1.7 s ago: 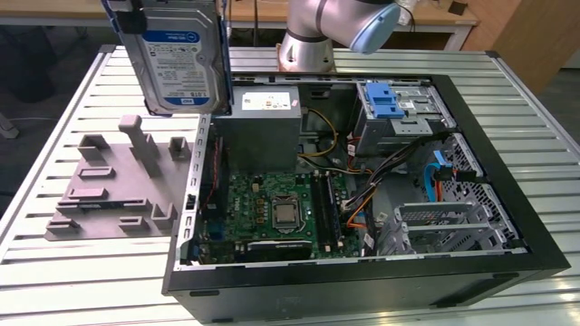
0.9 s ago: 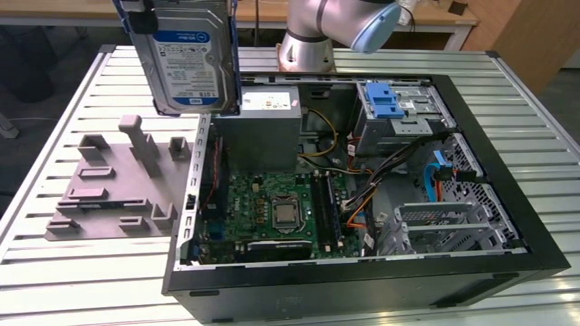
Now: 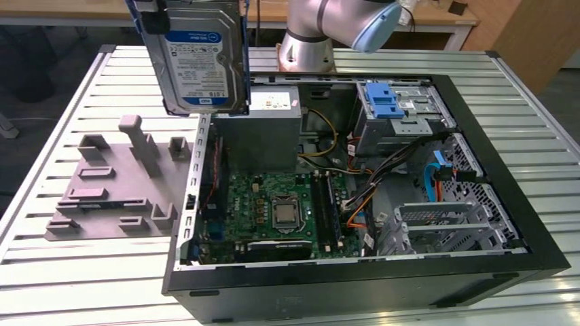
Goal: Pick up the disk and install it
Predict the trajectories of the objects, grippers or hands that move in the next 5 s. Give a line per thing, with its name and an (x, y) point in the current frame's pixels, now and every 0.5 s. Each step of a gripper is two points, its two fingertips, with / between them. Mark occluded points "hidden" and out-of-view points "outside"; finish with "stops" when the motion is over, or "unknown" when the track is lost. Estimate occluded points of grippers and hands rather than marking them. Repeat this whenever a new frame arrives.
hard disk in blue caddy: (196, 54) (201, 54) (208, 54) (215, 54) (223, 54) (228, 54) (231, 55) (237, 56) (252, 57) (266, 58) (270, 60)
gripper: (169, 22)/(164, 34) (175, 22)/(170, 34) (181, 22)/(177, 34) (189, 22)/(185, 34) (198, 22)/(194, 34) (203, 23)/(199, 34) (205, 23)/(201, 35) (211, 24)/(208, 36) (226, 26)/(224, 38) (241, 28)/(239, 40) (245, 31)/(243, 43)

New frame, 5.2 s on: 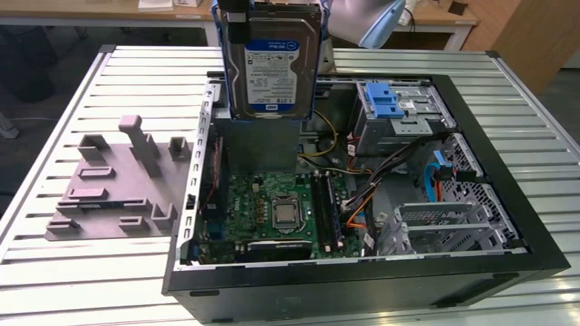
hard disk in blue caddy: (271, 61) (271, 61) (274, 62) (282, 65) (290, 69) (298, 72) (306, 75) (321, 76) (333, 76) stops
gripper: (245, 31)/(243, 43) (245, 31)/(243, 43) (245, 31)/(243, 43) (245, 33)/(243, 45) (245, 40)/(244, 54) (259, 43)/(259, 56) (280, 44)/(280, 57) (300, 45)/(302, 58) (305, 45)/(307, 58) stops

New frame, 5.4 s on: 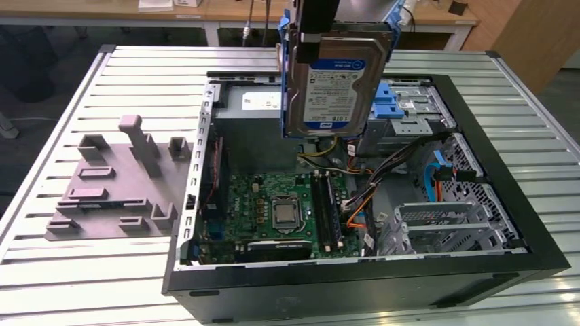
hard disk in blue caddy: (334, 80) (336, 83) (337, 87) (338, 90) (339, 95) (341, 101) (346, 105) (350, 109) (353, 116) (357, 120) (362, 125)
gripper: (306, 48)/(308, 61) (307, 52)/(309, 66) (307, 56)/(310, 70) (308, 57)/(310, 71) (309, 62)/(311, 77) (310, 68)/(313, 84) (314, 71)/(317, 88) (319, 75)/(323, 91) (321, 81)/(325, 98) (323, 87)/(326, 105) (329, 91)/(333, 109)

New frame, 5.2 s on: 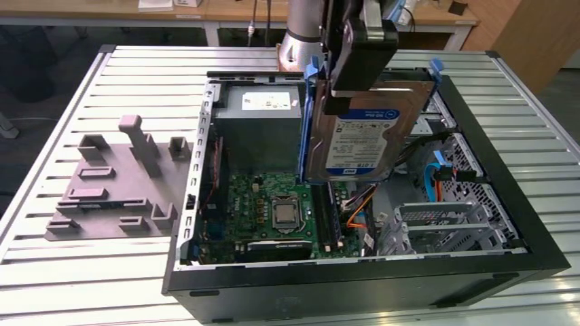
hard disk in blue caddy: (364, 127) (368, 130) (372, 134) (376, 138) (380, 141) (383, 144) (387, 147) (393, 149) (403, 151) (408, 156) (412, 158)
gripper: (332, 92)/(336, 110) (336, 95)/(341, 114) (338, 100)/(342, 119) (343, 103)/(347, 123) (350, 105)/(355, 124) (352, 107)/(357, 127) (354, 112)/(359, 132) (360, 114)/(365, 134) (370, 116)/(376, 136) (376, 121)/(383, 142) (383, 123)/(389, 143)

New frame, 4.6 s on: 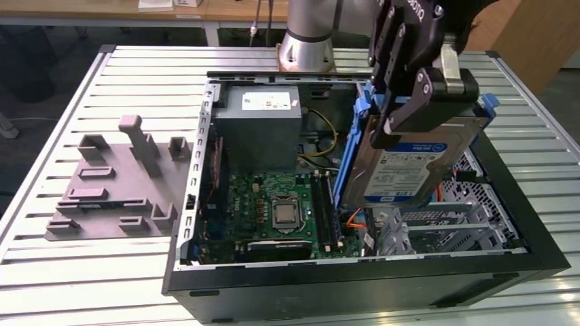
hard disk in blue caddy: (410, 157) (413, 158) (418, 159) (425, 161) (431, 162) (438, 164) (441, 164) (445, 164) (455, 165) (461, 165) (466, 165)
gripper: (378, 122)/(384, 142) (383, 123)/(389, 144) (384, 126)/(391, 147) (388, 127)/(396, 149) (399, 128)/(407, 149) (407, 129)/(416, 150) (408, 129)/(416, 150) (411, 129)/(420, 150) (421, 130)/(430, 151) (431, 132)/(441, 152) (433, 132)/(443, 153)

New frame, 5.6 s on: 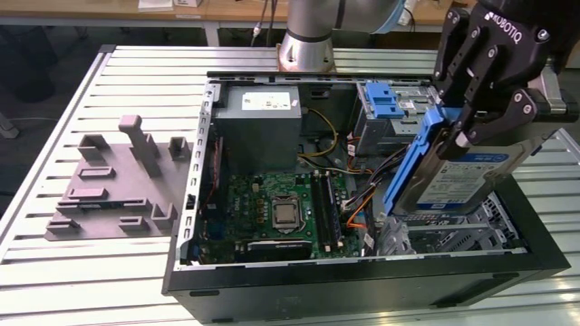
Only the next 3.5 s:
hard disk in blue caddy: (472, 166) (478, 167) (485, 168) (486, 168) (490, 168) (493, 169) stops
gripper: (439, 132)/(449, 153) (446, 133)/(457, 153) (452, 133)/(463, 154) (452, 134)/(463, 154) (458, 135)/(470, 155) (461, 137)/(472, 157) (460, 139)/(471, 159) (459, 141)/(470, 162)

